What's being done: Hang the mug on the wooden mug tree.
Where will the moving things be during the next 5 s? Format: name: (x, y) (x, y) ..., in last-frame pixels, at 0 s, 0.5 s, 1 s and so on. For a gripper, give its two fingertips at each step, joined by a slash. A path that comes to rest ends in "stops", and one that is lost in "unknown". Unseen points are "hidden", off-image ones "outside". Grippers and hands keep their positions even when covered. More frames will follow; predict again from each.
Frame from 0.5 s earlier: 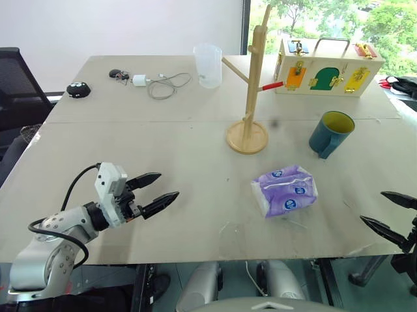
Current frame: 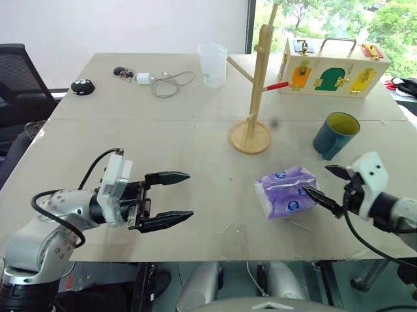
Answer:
purple tissue pack: (285, 191) (331, 189) (377, 187) (385, 175) (376, 175) stops
teal mug with yellow interior: (331, 133) (331, 133) (331, 133) (331, 133) (331, 133) (331, 133) (331, 133) (329, 120) (325, 98) (314, 75) (289, 77)
left gripper: (190, 176)/(194, 213) (200, 175)/(203, 213) (209, 173)/(211, 213) (217, 170)/(217, 210) (218, 168)/(219, 208) (213, 168)/(215, 206) (203, 167)/(209, 203) (199, 163)/(207, 198) (196, 160)/(205, 193) (194, 157)/(205, 189) (177, 152)/(192, 181)
right gripper: (324, 167)/(302, 187) outside outside (408, 171)/(406, 181) (395, 163)/(398, 184) (338, 154)/(323, 164) (325, 146)/(312, 157) (317, 134)/(305, 144) (309, 117)/(299, 125) (295, 99)/(287, 106) (273, 102)/(266, 108)

